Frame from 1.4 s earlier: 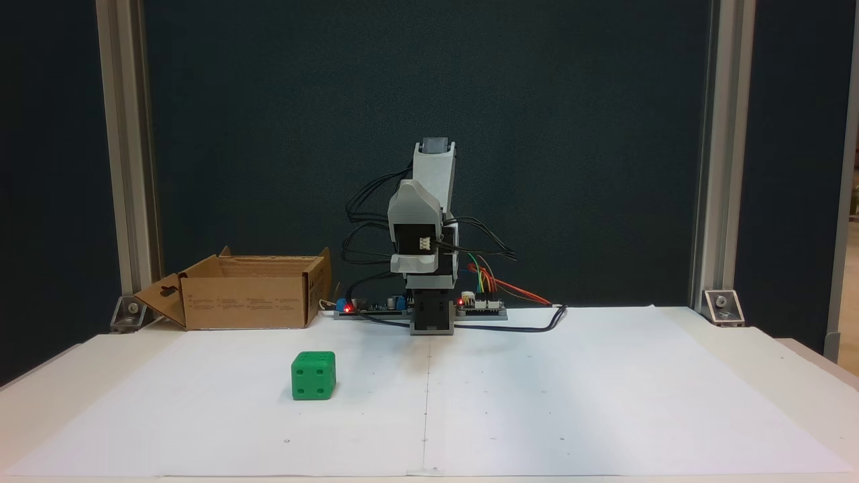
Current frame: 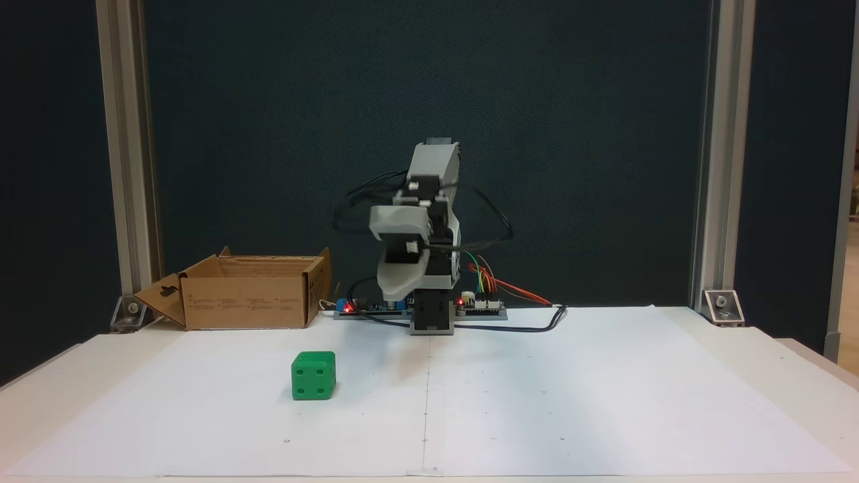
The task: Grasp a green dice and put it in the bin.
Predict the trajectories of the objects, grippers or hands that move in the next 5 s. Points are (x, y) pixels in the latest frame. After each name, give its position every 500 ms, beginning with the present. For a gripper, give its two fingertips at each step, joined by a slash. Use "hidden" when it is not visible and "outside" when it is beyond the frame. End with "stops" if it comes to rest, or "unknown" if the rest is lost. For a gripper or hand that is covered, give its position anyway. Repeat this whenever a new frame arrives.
gripper: (391, 207)/(396, 265) (346, 202)/(366, 244) (342, 258)/(375, 257) (332, 269)/(350, 269) (333, 300)/(345, 294) (321, 323)/(332, 316) (315, 347)/(327, 335) (305, 346)/(318, 335) (296, 365)/(311, 352) (297, 380)/(313, 363) (290, 386)/(307, 370)

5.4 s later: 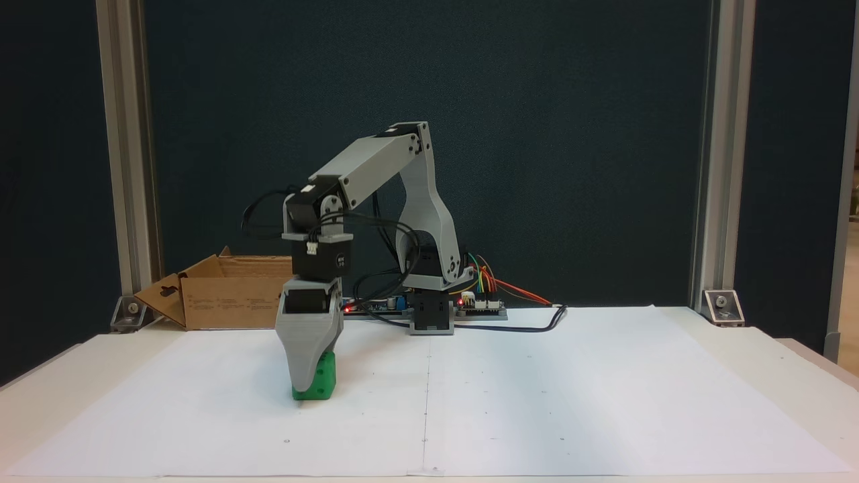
green dice: (313, 376) (313, 376) (313, 376) (334, 356) (356, 225) (288, 224) (245, 237) (245, 264) hidden hidden hidden
gripper: (296, 401)/(311, 382) (292, 410)/(308, 392) (295, 409)/(306, 395) (328, 381)/(333, 371) (336, 246)/(349, 248) (240, 227)/(265, 233) (205, 233)/(226, 242) (217, 271)/(238, 276) (188, 245)/(230, 260) (147, 138)/(197, 185) (369, 219)/(384, 259)

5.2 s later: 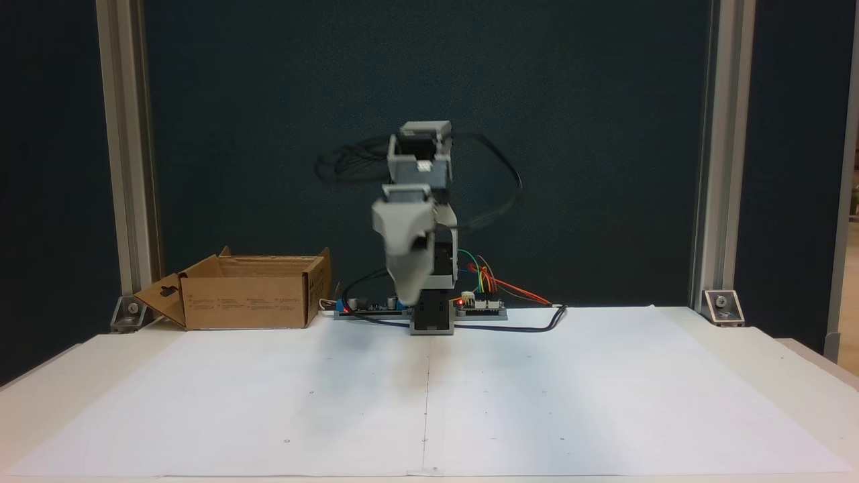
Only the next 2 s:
gripper: (403, 244)/(411, 283) (417, 243)/(421, 294) (419, 187)/(422, 246) stops

